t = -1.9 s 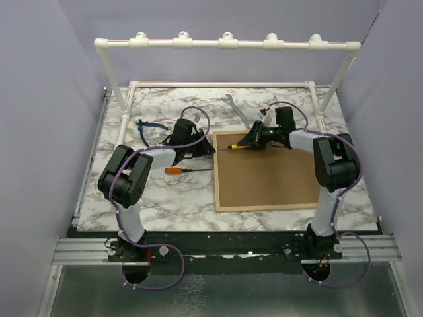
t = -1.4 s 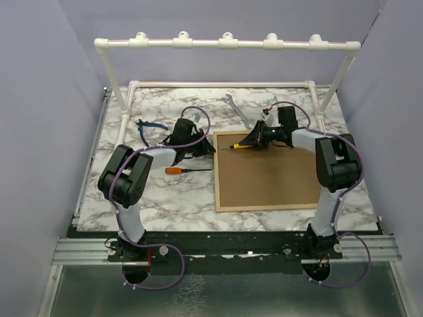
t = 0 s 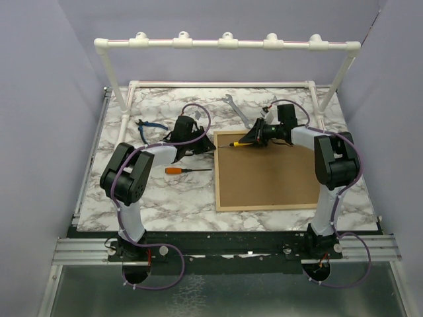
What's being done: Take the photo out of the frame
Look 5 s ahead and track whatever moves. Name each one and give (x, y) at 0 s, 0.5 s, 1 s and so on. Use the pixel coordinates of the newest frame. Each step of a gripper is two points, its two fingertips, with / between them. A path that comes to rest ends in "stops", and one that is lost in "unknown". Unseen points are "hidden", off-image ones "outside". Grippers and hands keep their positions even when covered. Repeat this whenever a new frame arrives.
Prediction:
yellow-handled screwdriver: (236, 144) (236, 144) (236, 145) (235, 143) (230, 139) (223, 137) (220, 137) (225, 138) (246, 138) (268, 147) (283, 153)
robot's left gripper: (215, 147)/(215, 147) (215, 148)/(216, 147) (215, 148)/(216, 147) (215, 147)/(215, 147) (214, 147)/(215, 147) (213, 147)/(213, 147) (212, 147)/(212, 147) (210, 149)/(210, 148) (202, 153)/(209, 151) (185, 161)/(203, 156) (179, 181)/(195, 169)
robot's right gripper: (239, 143)/(240, 145) (239, 144)/(239, 146) (238, 145)/(239, 146) (237, 142)/(238, 144) (228, 137)/(230, 137) (220, 137)/(223, 138) (214, 137)/(217, 137) (220, 140)/(223, 140) (246, 138)/(249, 138) (274, 147)/(276, 147) (288, 155)/(291, 155)

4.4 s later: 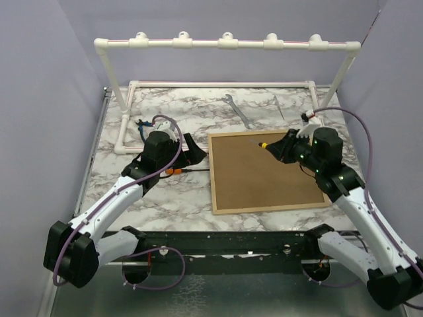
wooden picture frame with sunflower photo: (265, 170) (265, 170) (265, 170) (265, 170) (264, 171) (258, 173) (247, 175) (245, 176) (245, 176) (245, 177) (241, 175)
yellow-handled screwdriver: (264, 145) (284, 153) (281, 150) (281, 143) (285, 131) (293, 125) (303, 129) (308, 133) (308, 136) (298, 136) (294, 136)
robot's left gripper: (187, 157)/(205, 153) (179, 178)/(196, 166) (194, 185)/(212, 179) (205, 173)/(222, 171) (208, 169)/(217, 168) (200, 171)/(207, 170) (187, 171)/(192, 170) (188, 173)/(195, 171) (190, 175)/(195, 174) (191, 175)/(193, 175) (188, 174)/(190, 173)
robot's right gripper: (268, 146)/(271, 146) (287, 154)/(290, 155) (278, 154)/(281, 155) (286, 145)/(288, 146) (279, 133)/(282, 134) (308, 125)/(310, 127) (309, 127)/(310, 129) (310, 134)/(312, 136) (311, 127)/(317, 138) (295, 121)/(309, 131) (234, 177)/(248, 167)

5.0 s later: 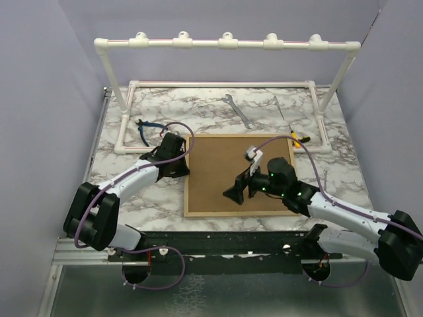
wooden picture frame with sunflower photo: (241, 175) (237, 170) (236, 169) (237, 171) (237, 170) (237, 170) (238, 170) (239, 170) (240, 169) stops
robot's left gripper: (187, 172)/(189, 172) (184, 164)/(186, 163) (182, 163)/(184, 163) (182, 157)/(182, 157) (180, 160)/(182, 160) (181, 179)/(189, 177) (179, 182)/(186, 181) (184, 181)/(185, 181) (185, 179)/(187, 179) (187, 176)/(189, 176) (188, 176)/(189, 175)
robot's right gripper: (224, 191)/(236, 177) (210, 208)/(220, 188) (200, 216)/(210, 193) (207, 211)/(216, 192) (212, 210)/(221, 193) (210, 213)/(220, 194) (209, 213)/(220, 194) (209, 213)/(220, 194) (211, 219)/(220, 196) (213, 215)/(221, 194) (217, 199)/(219, 195)

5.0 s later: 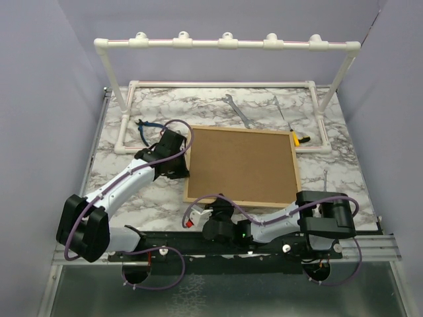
wooden picture frame with sunflower photo: (243, 166) (244, 166) (242, 159) (232, 157) (228, 157) (227, 159) (227, 159) (227, 161) (221, 159) (211, 155) (198, 147)
robot's left gripper: (187, 175)/(189, 175) (181, 163)/(189, 161) (160, 153)/(172, 147) (139, 161)/(154, 151) (138, 168)/(152, 156) (150, 158)/(163, 144) (154, 152)/(160, 135) (169, 146)/(172, 133) (172, 140)/(172, 138) (158, 127)/(158, 125) (144, 117)/(144, 114)
robot's right gripper: (217, 199)/(219, 195) (218, 196)/(220, 191) (217, 180)/(220, 175) (209, 177)/(212, 172) (210, 183)/(213, 177) (211, 185)/(213, 179) (210, 185)/(213, 179) (209, 187)/(211, 181) (206, 186)/(208, 180) (202, 182)/(204, 176) (197, 178)/(199, 172)

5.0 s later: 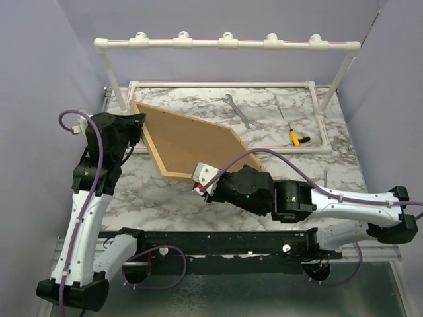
wooden picture frame with sunflower photo: (198, 147) (197, 158) (197, 171) (197, 174) (193, 174) (195, 163) (215, 143) (231, 134) (241, 138) (252, 145) (252, 149)
robot's left gripper: (144, 117)/(144, 114) (141, 131)/(141, 128) (140, 148)/(141, 145) (139, 148)/(139, 145) (142, 140)/(142, 137) (143, 137)/(143, 135) (146, 124)/(148, 100) (168, 145)/(179, 133) (193, 139)/(207, 137) (194, 137)/(208, 136) (183, 144)/(198, 141)
robot's right gripper: (197, 178)/(199, 172) (199, 188)/(201, 180) (201, 199)/(203, 191) (208, 202)/(215, 183) (208, 211)/(219, 183) (212, 198)/(216, 188) (231, 168)/(234, 165) (245, 163)/(249, 160) (254, 161)/(258, 159) (267, 176)/(270, 175) (265, 179)/(268, 179)

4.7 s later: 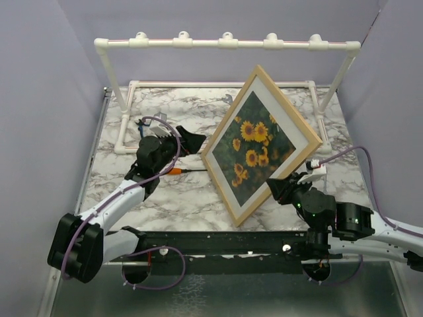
wooden picture frame with sunflower photo: (255, 147) (249, 151) (243, 155) (236, 162) (229, 167) (227, 156) (225, 148) (224, 149) (224, 156) (224, 160) (224, 160)
orange-handled screwdriver: (188, 171) (188, 171) (188, 171) hidden (145, 174) (141, 174) stops
robot's left gripper: (190, 138)/(205, 135) (177, 155)/(193, 148) (167, 169)/(183, 159) (163, 173)/(179, 161) (163, 183)/(179, 172) (164, 185)/(180, 175) (164, 185)/(180, 176) (164, 178)/(180, 169) (160, 166)/(178, 156) (161, 154)/(180, 148) (167, 145)/(184, 139)
robot's right gripper: (269, 178)/(272, 178) (268, 179)/(270, 179) (259, 183)/(261, 184) (254, 191)/(256, 193) (249, 191)/(252, 193) (250, 176)/(255, 178) (253, 161)/(258, 163) (251, 163)/(256, 165) (259, 170)/(272, 175) (256, 171)/(270, 176) (250, 174)/(262, 179)

